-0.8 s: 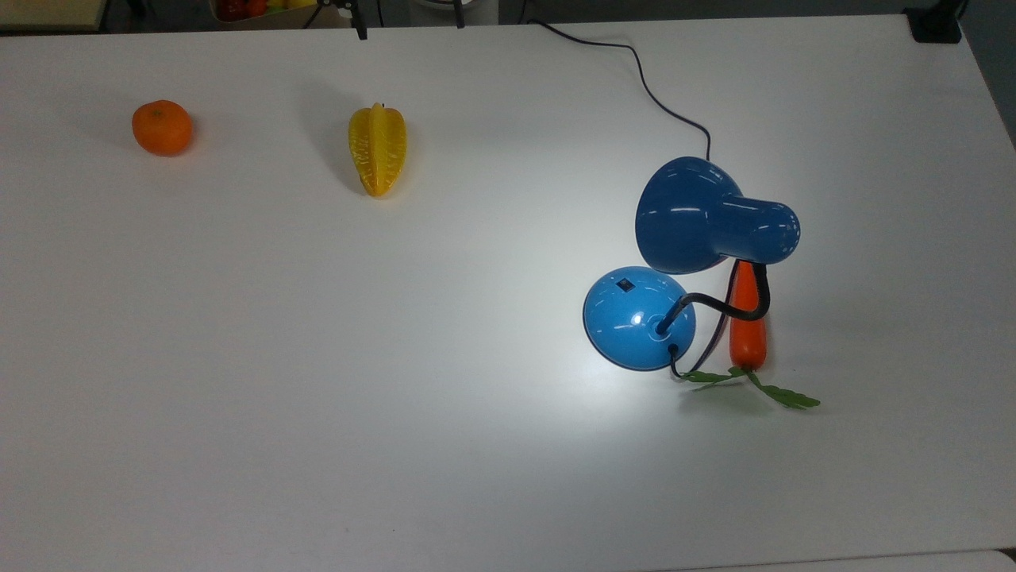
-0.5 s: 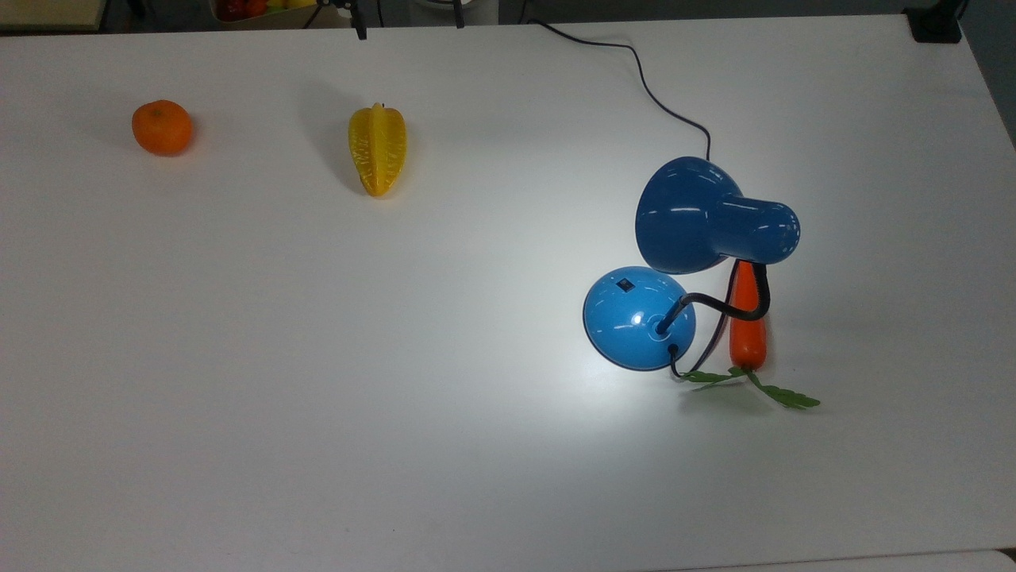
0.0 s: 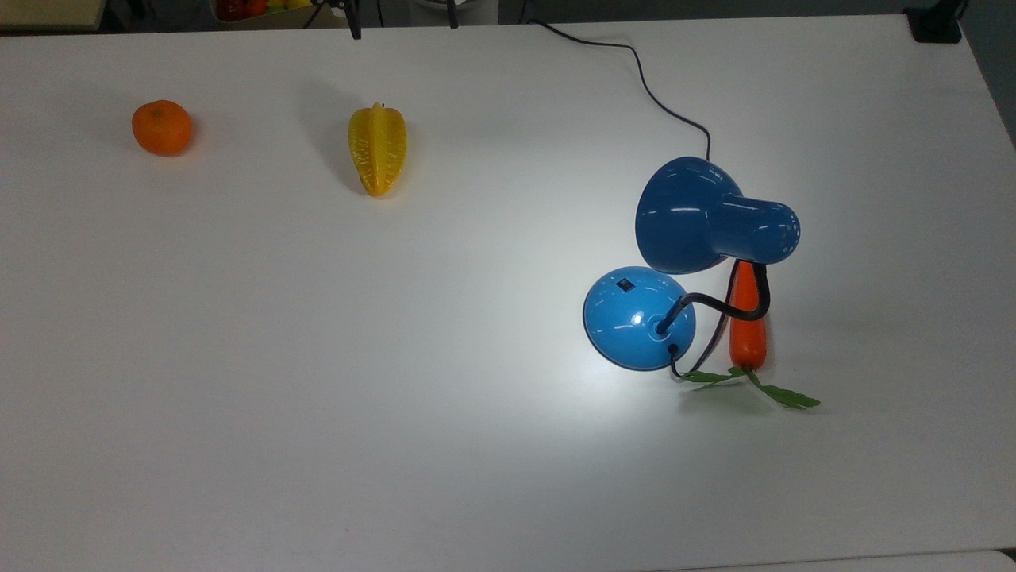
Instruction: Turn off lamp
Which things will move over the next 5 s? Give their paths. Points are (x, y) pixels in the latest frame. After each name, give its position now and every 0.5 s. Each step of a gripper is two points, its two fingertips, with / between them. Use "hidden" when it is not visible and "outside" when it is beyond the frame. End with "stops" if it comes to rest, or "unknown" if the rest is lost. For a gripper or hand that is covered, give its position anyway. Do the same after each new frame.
gripper: (365, 34)/(451, 26) (388, 44)/(427, 41) (415, 51)/(419, 50) (462, 85)/(462, 85) (526, 110)/(527, 110) (556, 175)/(557, 175) (580, 230)/(581, 230) (598, 257)/(599, 257) (618, 266)/(619, 265) (620, 276)/(621, 276) (618, 279)/(619, 279)

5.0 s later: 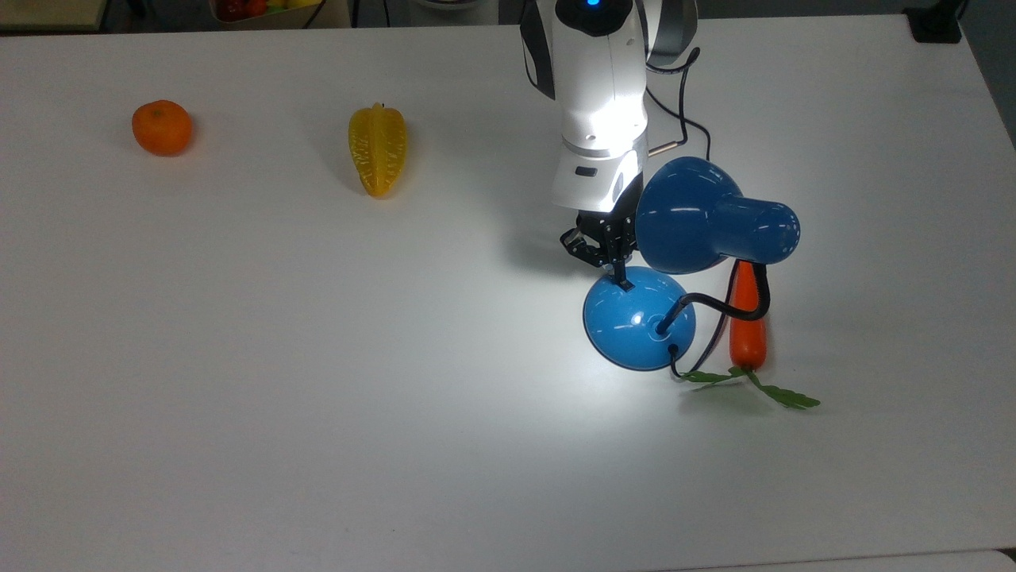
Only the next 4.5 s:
gripper: (618, 279)/(618, 279) (623, 284)/(623, 284) (623, 285)/(623, 284) (622, 284)/(622, 284) (618, 281)/(619, 280) (601, 248)/(602, 248) (564, 174)/(594, 163) (498, 69)/(574, 55) (440, 13)/(524, 9) (380, 12)/(467, 9)

